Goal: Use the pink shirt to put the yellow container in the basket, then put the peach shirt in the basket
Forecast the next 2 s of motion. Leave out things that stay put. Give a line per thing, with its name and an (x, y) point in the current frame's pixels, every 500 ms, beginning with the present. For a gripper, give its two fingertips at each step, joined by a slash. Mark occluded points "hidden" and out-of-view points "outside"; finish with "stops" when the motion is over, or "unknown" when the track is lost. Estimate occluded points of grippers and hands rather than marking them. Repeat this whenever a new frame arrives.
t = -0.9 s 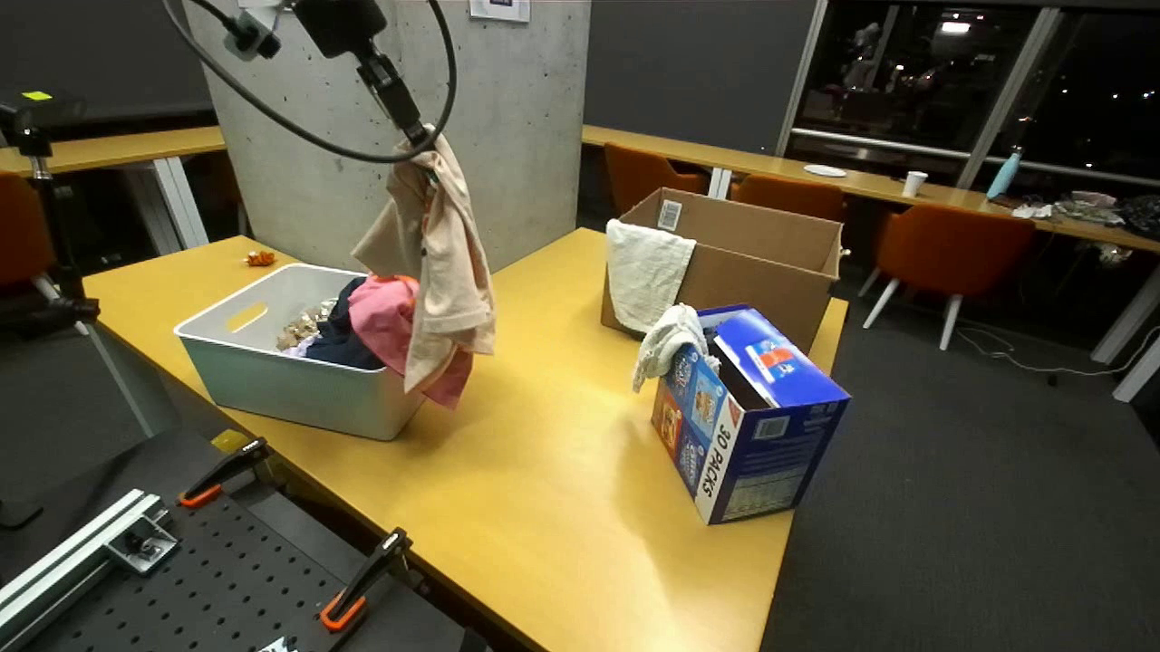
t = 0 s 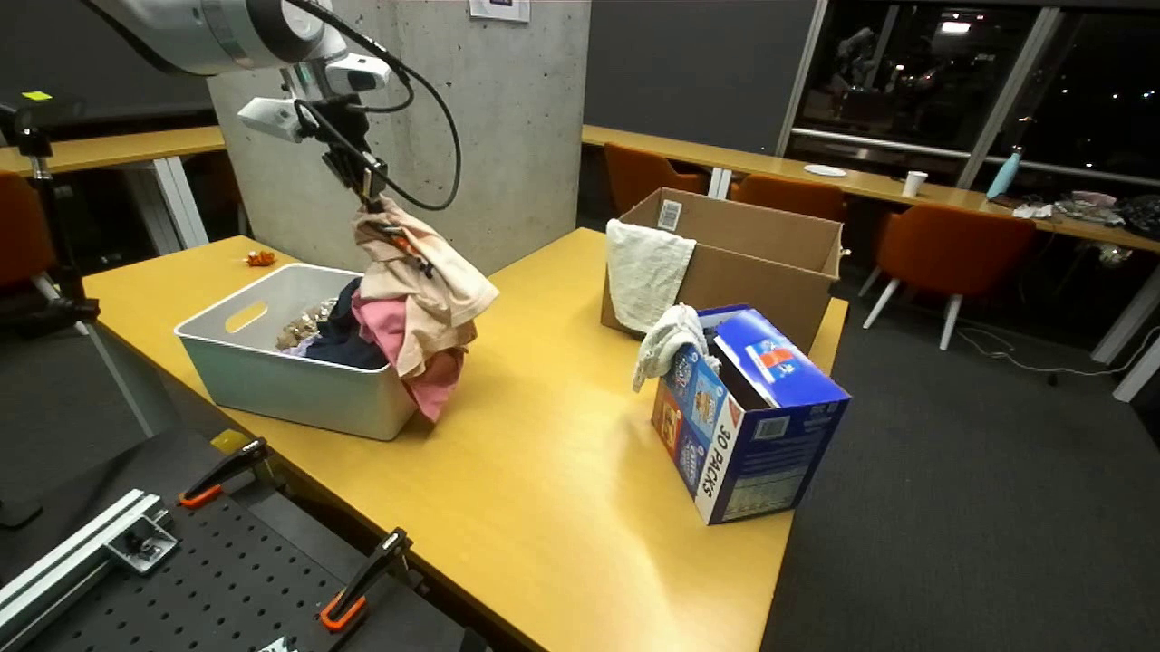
gripper: (379, 214)/(376, 213) (344, 260)/(341, 258) (348, 281)/(345, 280) (355, 291)/(343, 284) (332, 268)/(303, 250)

